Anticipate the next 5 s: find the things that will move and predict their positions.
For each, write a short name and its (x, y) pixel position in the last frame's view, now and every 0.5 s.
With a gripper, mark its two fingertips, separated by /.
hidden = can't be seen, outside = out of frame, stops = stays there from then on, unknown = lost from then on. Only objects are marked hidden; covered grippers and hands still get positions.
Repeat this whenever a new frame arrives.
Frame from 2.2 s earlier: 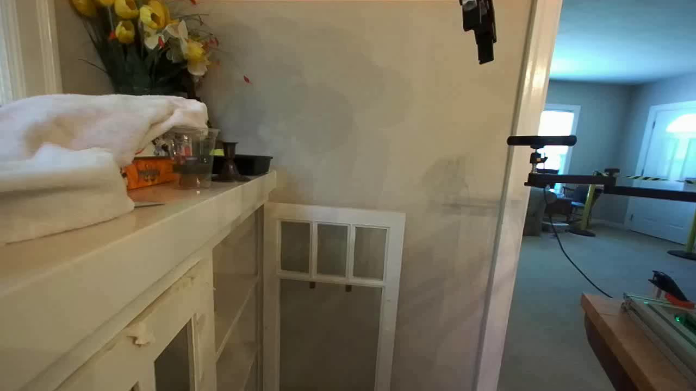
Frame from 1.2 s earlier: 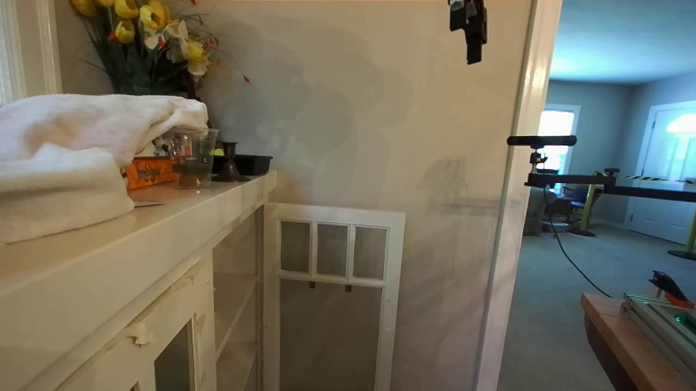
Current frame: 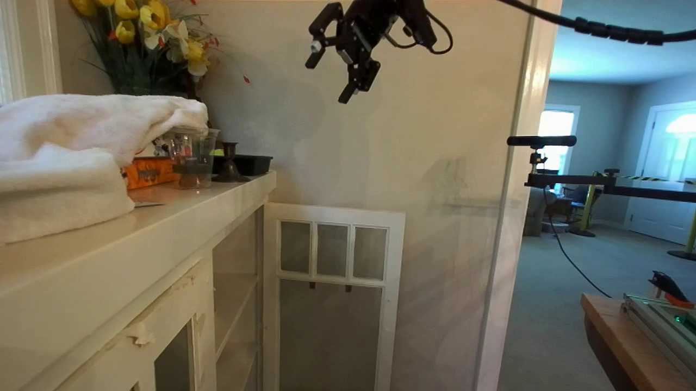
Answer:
clear plastic cup: (195, 159) (195, 159) (195, 159) (195, 159) (195, 159) (195, 159) (191, 159) (184, 158) stops
gripper: (341, 102)/(311, 71) (291, 118)/(257, 90) (287, 119)/(253, 91) (276, 138)/(242, 114) (242, 140)/(207, 112) (229, 147)/(193, 118) (216, 149)/(196, 134) (205, 146)/(203, 145) (209, 150)/(199, 143) (219, 150)/(191, 128) (212, 139)/(191, 122)

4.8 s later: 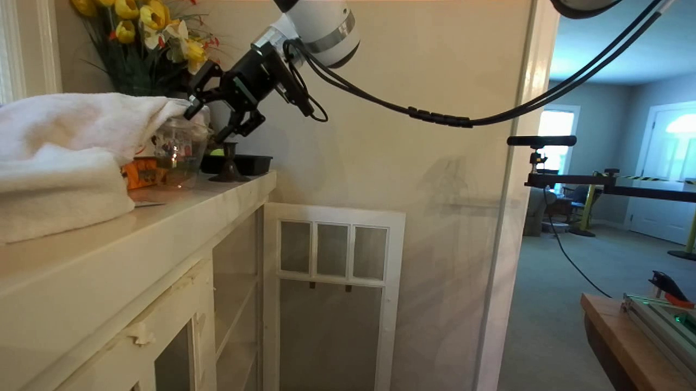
clear plastic cup: (181, 154) (181, 156) (186, 156) (234, 142) (278, 143) (298, 159) (301, 172) (305, 185) (306, 204) (303, 230) (300, 256)
gripper: (217, 142)/(189, 119) (205, 135)/(197, 128) (204, 130)/(202, 128) (252, 114)/(250, 113) (296, 120)/(295, 119) (319, 143)/(317, 142) (327, 165)/(326, 164) (322, 176)/(320, 175) (323, 184)/(321, 182) (324, 212)/(322, 211) (318, 241)/(317, 240)

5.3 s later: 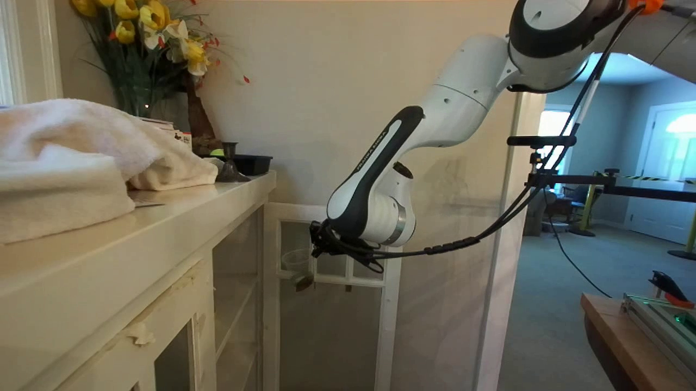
clear plastic cup: (299, 269) (297, 273) (286, 278) (260, 285) (235, 292) (224, 303) (221, 308) (219, 312) (217, 316) stops
gripper: (316, 254)/(314, 253) (317, 263)/(315, 262) (303, 263)/(302, 262) (287, 270)/(286, 269) (261, 276)/(260, 275) (247, 289)/(245, 288) (242, 292)/(241, 291) (239, 296)/(238, 295) (238, 300)/(236, 299) (243, 303)/(226, 294) (253, 302)/(224, 287)

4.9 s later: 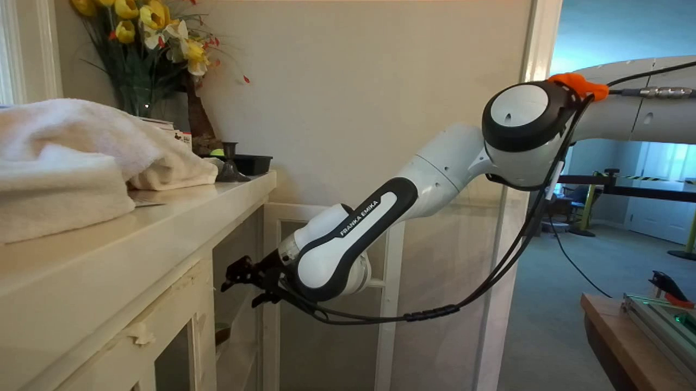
gripper: (252, 304)/(225, 289) (247, 295)/(218, 280) (270, 269)/(246, 253) (319, 265)/(296, 249) (342, 253)/(317, 239) (377, 242)/(350, 234) (376, 212)/(356, 209) (377, 212)/(357, 209) (377, 212)/(358, 209) (378, 212)/(356, 209) (374, 214)/(349, 208)

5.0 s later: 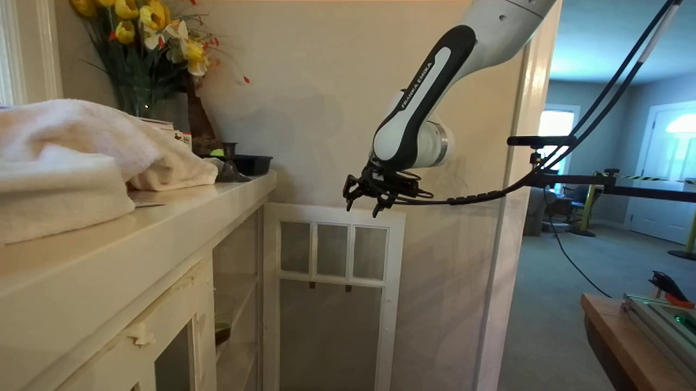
gripper: (374, 214)/(349, 208) (363, 199)/(353, 195) (381, 179)/(380, 179) (386, 180)/(386, 180) (378, 191)/(378, 191) (372, 203)/(371, 202) (372, 206)/(372, 206) (373, 212)/(372, 212) (373, 218)/(373, 218) (368, 216)/(368, 215) (366, 213)/(365, 213)

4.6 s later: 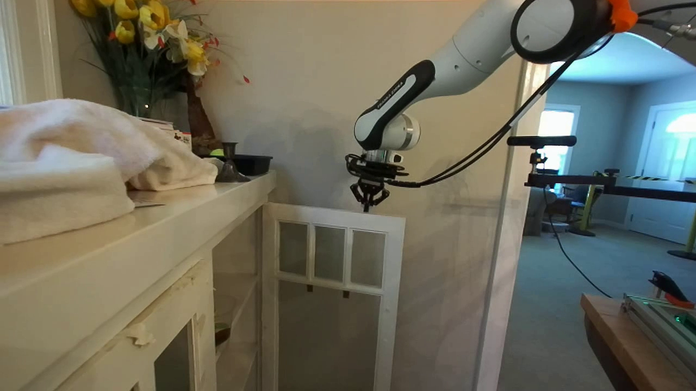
white glass-paned cabinet door: (331, 303) (329, 304) (327, 305) (325, 306) (320, 307) (314, 309) (303, 311) (292, 312) (280, 312) stops
gripper: (367, 214)/(367, 214) (366, 214)/(366, 214) (373, 225)/(373, 225) (372, 228)/(372, 228) (366, 234)/(365, 234) (355, 241)/(354, 241) (334, 245)/(334, 245) (315, 247)/(315, 247) (296, 247)/(296, 247) (298, 254)/(298, 254) (303, 260)/(302, 261)

